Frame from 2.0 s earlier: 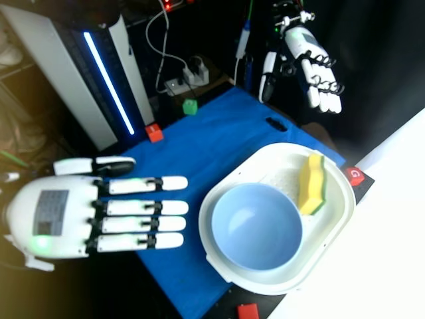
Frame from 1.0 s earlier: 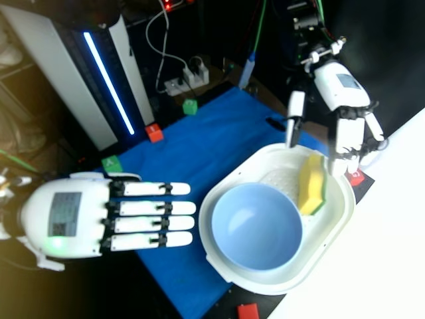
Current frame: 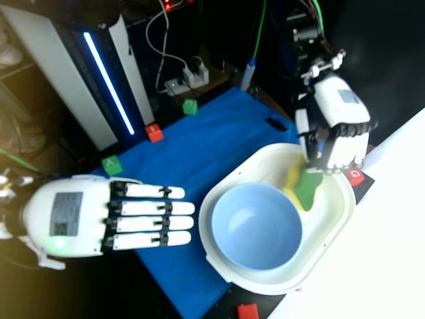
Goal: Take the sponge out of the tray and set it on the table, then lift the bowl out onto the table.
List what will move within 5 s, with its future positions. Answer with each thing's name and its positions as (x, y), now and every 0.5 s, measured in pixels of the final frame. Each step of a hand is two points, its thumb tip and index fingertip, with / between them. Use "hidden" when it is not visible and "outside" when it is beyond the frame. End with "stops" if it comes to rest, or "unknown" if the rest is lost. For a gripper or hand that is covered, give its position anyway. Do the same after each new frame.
yellow and green sponge: (302, 185) (292, 181) (292, 181) (292, 181) (292, 182) (297, 179) (290, 152) (249, 113) (219, 110) (220, 118) (217, 126)
right robot hand: (310, 164)/(317, 169) (309, 149)/(313, 155) (284, 161)/(309, 186) (279, 165)/(310, 195) (274, 170)/(306, 203) (279, 168)/(313, 196) (273, 139)/(309, 164) (240, 98)/(265, 126) (218, 93)/(232, 122) (222, 97)/(242, 127) (227, 94)/(261, 124)

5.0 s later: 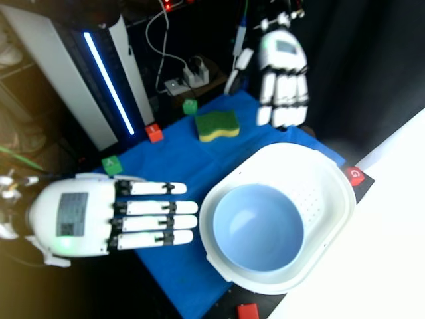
light blue bowl: (258, 228) (258, 228) (258, 228) (261, 230) (272, 238) (281, 244) (279, 242) (279, 242) (281, 248) (281, 248) (272, 249)
white perforated tray: (277, 219) (277, 219) (277, 219) (278, 219) (281, 221) (284, 222) (284, 222) (284, 222) (284, 224) (284, 224) (278, 227)
left robot hand: (146, 181)/(186, 189) (166, 174)/(222, 182) (199, 179)/(257, 186) (219, 189)/(274, 202) (227, 194)/(278, 203) (232, 199)/(281, 204) (231, 201)/(282, 205) (230, 212)/(277, 229) (238, 220)/(281, 234) (242, 216)/(279, 230) (240, 215)/(260, 225)
right robot hand: (227, 94)/(261, 124) (240, 97)/(278, 118) (240, 99)/(279, 120) (240, 101)/(277, 124) (239, 102)/(276, 125) (238, 102)/(274, 126) (238, 103)/(274, 127) (238, 104)/(273, 127) stops

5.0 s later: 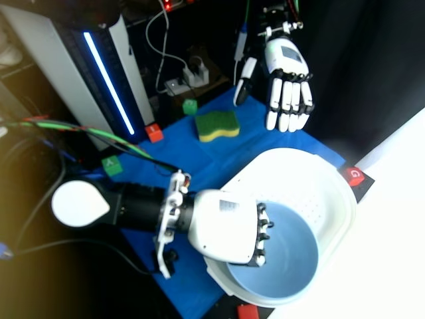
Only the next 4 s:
light blue bowl: (272, 249) (268, 244) (268, 227) (252, 204) (184, 166) (182, 152) (175, 148) (165, 150) (169, 149)
left robot hand: (240, 215)/(260, 225) (238, 210)/(257, 217) (230, 196)/(251, 200) (210, 171)/(236, 172) (151, 140)/(169, 131) (155, 133)/(171, 125) (150, 127)/(187, 113) (133, 119)/(177, 106) (114, 111)/(163, 99)
right robot hand: (236, 106)/(270, 129) (236, 106)/(269, 130) (236, 106)/(268, 130) (234, 105)/(268, 130) (240, 98)/(276, 121) (239, 97)/(276, 118) (240, 96)/(277, 117) (236, 91)/(275, 109) (229, 82)/(273, 98)

